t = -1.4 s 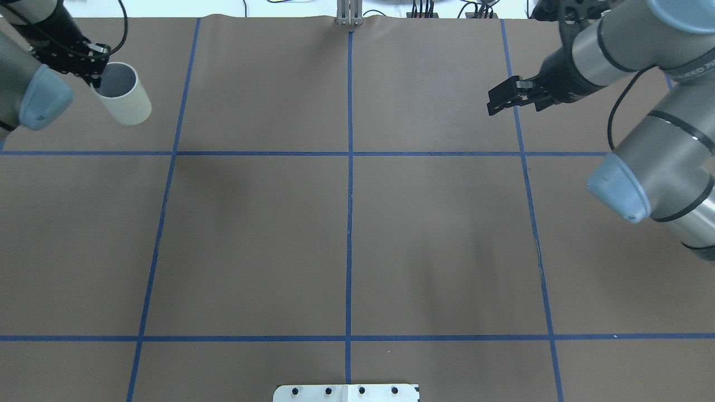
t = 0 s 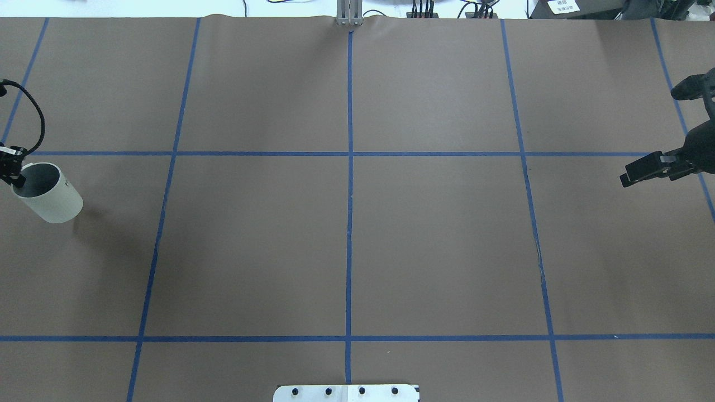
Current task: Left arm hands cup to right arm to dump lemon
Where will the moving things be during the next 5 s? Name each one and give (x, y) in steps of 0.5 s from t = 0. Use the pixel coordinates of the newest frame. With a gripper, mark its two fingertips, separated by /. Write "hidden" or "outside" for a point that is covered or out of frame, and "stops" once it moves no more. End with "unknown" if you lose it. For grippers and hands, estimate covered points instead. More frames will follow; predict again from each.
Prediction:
white mug: (48, 193) (56, 204) (56, 217) stops
robot's left gripper: (20, 182)/(22, 182) (30, 194)/(33, 194) (24, 193)/(49, 194) outside/(31, 155) outside outside outside outside outside stops
robot's right gripper: (623, 182)/(667, 175) (623, 180)/(667, 173) (633, 178)/(677, 171) (688, 182)/outside outside outside outside outside outside outside outside

